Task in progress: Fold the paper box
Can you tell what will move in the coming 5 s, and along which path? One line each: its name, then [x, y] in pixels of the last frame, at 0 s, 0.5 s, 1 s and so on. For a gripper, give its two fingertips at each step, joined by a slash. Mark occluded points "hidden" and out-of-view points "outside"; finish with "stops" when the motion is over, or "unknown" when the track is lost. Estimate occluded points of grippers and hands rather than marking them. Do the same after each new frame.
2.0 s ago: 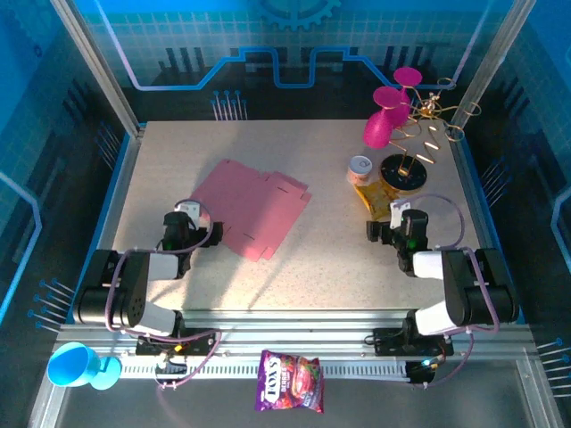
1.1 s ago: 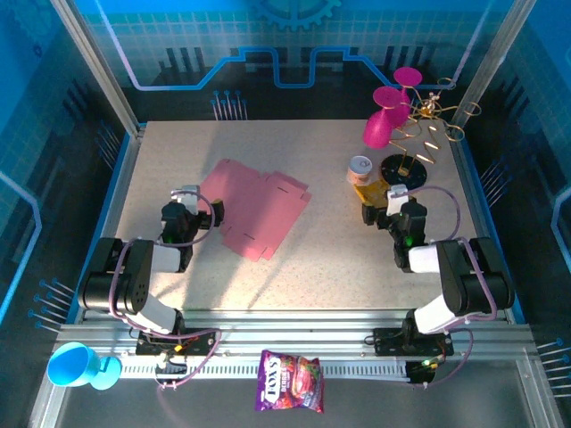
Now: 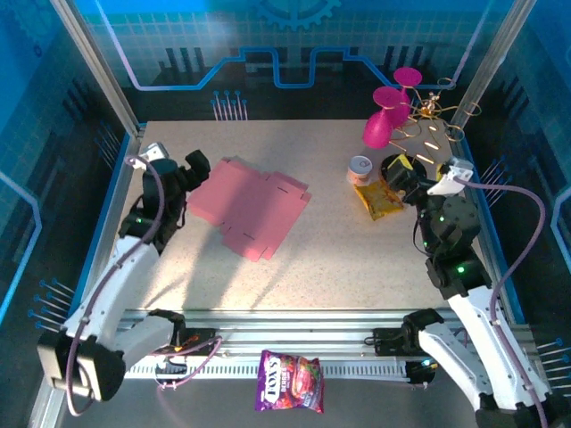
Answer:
pink and white paper box: [249, 207] [249, 207] [249, 207] [249, 207] [247, 210] [244, 203] [241, 194] [241, 190] [246, 185] [250, 183] [256, 175]
robot's left gripper: [167, 175]/[196, 157] [216, 237]/[230, 219] [228, 248]/[239, 228] [229, 250]/[240, 230] [231, 252]/[241, 232] [238, 232]/[244, 219] [239, 214]/[242, 206] [235, 200]/[238, 192] [236, 193]/[238, 185] [239, 187]/[239, 178] [239, 185]/[240, 177]
robot's right gripper: [400, 157]/[435, 166] [286, 212]/[301, 211] [282, 187]/[298, 191] [279, 183]/[298, 186] [277, 188]/[295, 191] [278, 189]/[294, 193] [285, 184]/[301, 189] [300, 182]/[312, 186] [310, 169]/[319, 174] [284, 176]/[284, 192] [283, 176]/[283, 177]

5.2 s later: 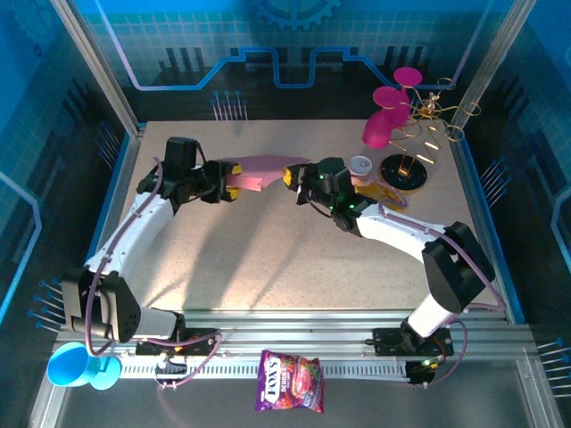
pink and white paper box: [259, 171] [280, 179] [296, 200] [296, 204] [296, 207] stops
robot's left gripper: [239, 188]/[240, 173] [211, 161]/[218, 135] [208, 165]/[217, 143] [210, 174]/[220, 155] [221, 191]/[231, 175] [236, 192]/[244, 179] [247, 212]/[255, 195] [251, 205]/[255, 186] [254, 206]/[256, 187] [263, 207]/[265, 188] [253, 207]/[256, 188]
robot's right gripper: [285, 170]/[285, 171] [309, 128]/[309, 129] [313, 168]/[313, 169] [285, 167]/[285, 168] [274, 178]/[275, 178] [277, 180]/[277, 181] [279, 181]/[279, 181] stops

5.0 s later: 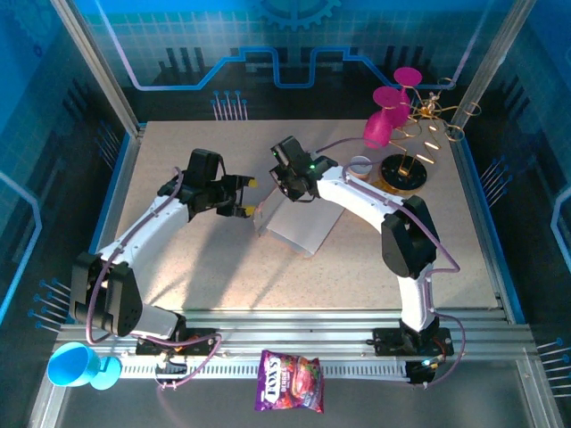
pink and white paper box: [301, 208] [301, 208] [301, 208] [298, 208] [290, 207] [282, 207] [279, 213] [275, 209] [273, 205] [272, 201] [272, 199]
robot's left gripper: [253, 207]/[256, 188] [262, 209]/[265, 190] [264, 207]/[266, 190] [264, 202]/[265, 196] [259, 199]/[259, 199] [250, 194]/[250, 194] [242, 203]/[242, 203] [235, 196]/[235, 195] [235, 191]/[235, 191] stops
robot's right gripper: [282, 182]/[282, 183] [281, 182]/[281, 182] [280, 182]/[281, 182] [283, 182]/[283, 182] [284, 188]/[285, 190] [293, 178]/[301, 197] [293, 169]/[296, 184] [268, 172]/[270, 181] [264, 170]/[266, 178] [262, 170]/[264, 175] [260, 167]/[261, 171]

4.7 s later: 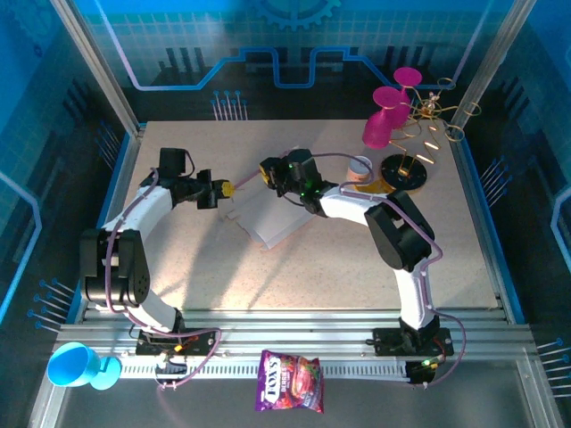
pink and white paper box: [272, 200] [272, 198] [273, 197] [273, 196] [273, 196] [273, 196] [272, 196] [271, 198] [270, 199] [275, 198] [284, 202]
robot's left gripper: [233, 190]/[233, 190] [231, 189]/[231, 189] [198, 191]/[202, 173] [204, 202]/[207, 200] [208, 218]/[221, 213] [216, 206]/[223, 204] [222, 204]/[222, 203] [224, 204]/[224, 204] [221, 199]/[222, 199] [212, 209]/[220, 199] [202, 205]/[207, 201]
robot's right gripper: [261, 166]/[262, 171] [260, 167]/[260, 169] [260, 164]/[261, 164] [261, 163]/[261, 164] [261, 163]/[261, 164] [261, 163]/[261, 164] [260, 163]/[261, 164] [259, 164]/[259, 164] [258, 164]/[258, 165] [269, 160]/[269, 161] [269, 161]/[269, 161]

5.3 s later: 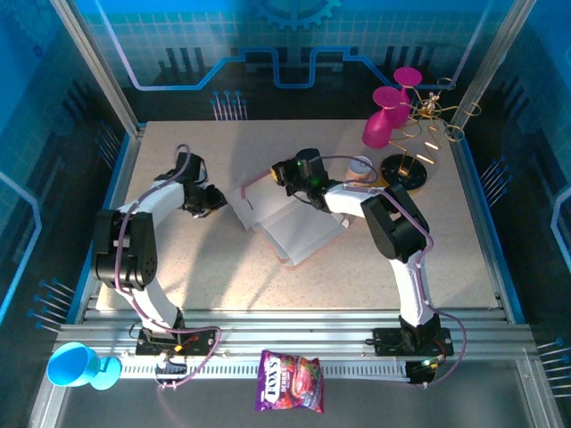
pink and white paper box: [289, 210] [291, 211] [293, 212] [287, 206] [281, 201] [282, 205] stops
robot's left gripper: [216, 209]/[223, 206] [229, 208]/[236, 205] [208, 205]/[219, 200] [203, 208]/[214, 201] [201, 206]/[211, 199] [209, 206]/[216, 202] [225, 218]/[233, 216] [232, 221]/[241, 219] [228, 220]/[237, 218] [221, 224]/[229, 222] [226, 223]/[233, 221]

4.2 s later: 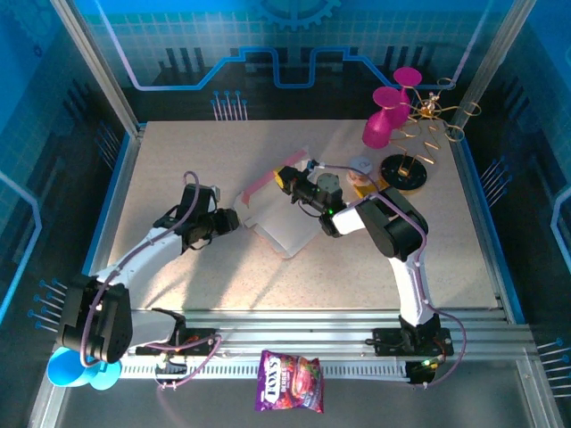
pink and white paper box: [283, 204] [284, 205] [285, 206] [288, 207] [294, 208] [298, 209] [301, 211] [305, 213] [310, 215] [300, 212] [290, 209]
robot's left gripper: [226, 223]/[235, 221] [221, 221]/[229, 218] [229, 223]/[237, 222] [236, 222]/[245, 222] [243, 222]/[253, 223] [246, 224]/[256, 225] [249, 227]/[259, 229] [252, 230]/[262, 233] [255, 232]/[266, 236] [257, 236]/[270, 240] [255, 242]/[270, 234]
robot's right gripper: [275, 171]/[275, 171] [275, 173]/[275, 173] [277, 177]/[277, 177] [277, 176]/[277, 176] [278, 174]/[278, 175] [281, 176]/[280, 177] [285, 182]/[284, 182] [284, 184]/[284, 184] [292, 187]/[292, 188] [293, 190]/[293, 191] [287, 189]/[287, 189]

